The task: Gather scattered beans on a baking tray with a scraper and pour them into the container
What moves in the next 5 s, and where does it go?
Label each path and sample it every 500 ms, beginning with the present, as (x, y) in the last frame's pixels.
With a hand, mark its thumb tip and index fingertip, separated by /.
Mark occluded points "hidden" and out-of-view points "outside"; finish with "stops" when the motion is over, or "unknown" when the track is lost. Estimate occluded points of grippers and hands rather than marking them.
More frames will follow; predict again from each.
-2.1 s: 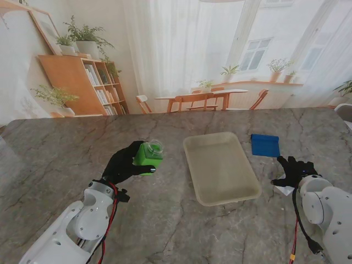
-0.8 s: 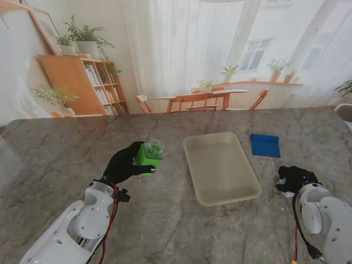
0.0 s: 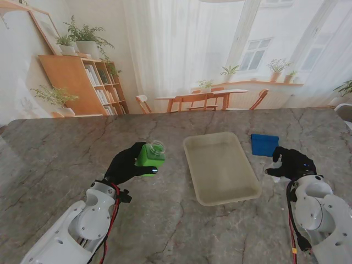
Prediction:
clear square jar with green label: (151, 159) (157, 160) (160, 160) (163, 162) (166, 165) stops
white square lid: (277, 170) (245, 139) (213, 138) (188, 139) (178, 143) (176, 145) (176, 146) (176, 148) (176, 150) (175, 153) (173, 152)
left: (157, 170)/(147, 144) (162, 172)/(153, 145) (164, 173)/(155, 145) (167, 174)/(158, 146) (171, 176)/(162, 148) (172, 177)/(162, 148) (172, 178)/(162, 149) (172, 179)/(162, 150) (171, 179)/(161, 150) stops
right: (266, 172)/(274, 160) (233, 141)/(240, 128) (201, 143)/(204, 126) (177, 149)/(176, 129) (169, 156)/(164, 137) (169, 159)/(161, 142) (169, 160)/(161, 144) (170, 161)/(161, 146) (170, 164)/(161, 149) (167, 166)/(156, 150) (166, 166)/(153, 146)

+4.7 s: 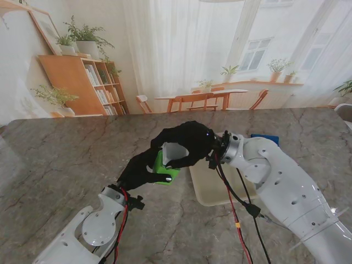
clear square jar with green label: (166, 167) (164, 165) (163, 163) (161, 161) (161, 161) (161, 162) (161, 163) (160, 161) stops
white square lid: (174, 153) (173, 152) (169, 149) (166, 146) stops
left: (171, 179)/(160, 148) (170, 177)/(160, 147) (168, 175)/(157, 145) (166, 172)/(154, 144) (166, 172)/(155, 144) (166, 173)/(155, 145) (166, 173)/(155, 145) (165, 172)/(154, 144) (164, 171)/(153, 142) stops
right: (166, 166)/(153, 149) (167, 166)/(152, 145) (171, 163)/(155, 137) (175, 160)/(158, 129) (168, 160)/(153, 134) (164, 156)/(153, 136) (165, 156)/(158, 136) (168, 158)/(155, 130) (171, 160)/(151, 123) (171, 164)/(145, 128) (163, 164)/(146, 142)

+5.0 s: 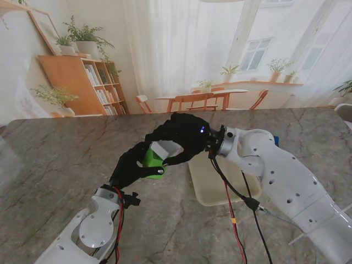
right: (163, 164)/(146, 142) (153, 162)/(142, 138) (159, 161)/(144, 132) (166, 160)/(146, 126) (171, 161)/(148, 122) (174, 168)/(146, 134) (168, 161)/(150, 137) (159, 160)/(149, 136) (147, 155)/(146, 135) (148, 147)/(144, 128) (164, 153)/(144, 123)

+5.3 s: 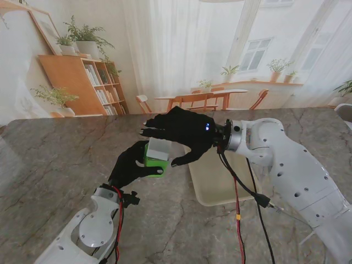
right: (172, 164)/(141, 133) (166, 164)/(142, 136) (160, 164)/(144, 139) (149, 158)/(145, 141) (144, 150)/(139, 131) (154, 158)/(140, 132) (156, 164)/(144, 138) (151, 164)/(146, 142) (151, 163)/(143, 141) (151, 158)/(141, 132) (165, 150)/(159, 124)

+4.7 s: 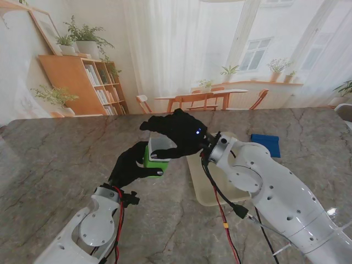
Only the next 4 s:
clear square jar with green label: (156, 160) (153, 163) (150, 167) (148, 170) (146, 170) stops
white square lid: (159, 148) (157, 151) (154, 155) (153, 158) (146, 159) (142, 160) stops
left: (162, 173)/(150, 142) (159, 175)/(147, 147) (155, 177)/(144, 151) (153, 179)/(142, 154) (150, 179)/(138, 156) (147, 179)/(134, 154) (130, 176)/(118, 149) (105, 156)/(92, 137) (111, 162)/(102, 148)
right: (152, 156)/(141, 128) (173, 147)/(170, 122) (195, 138)/(200, 115) (201, 139)/(208, 120) (200, 141)/(206, 123) (199, 145)/(205, 128) (207, 144)/(213, 128) (230, 145)/(234, 132) (234, 157)/(238, 149)

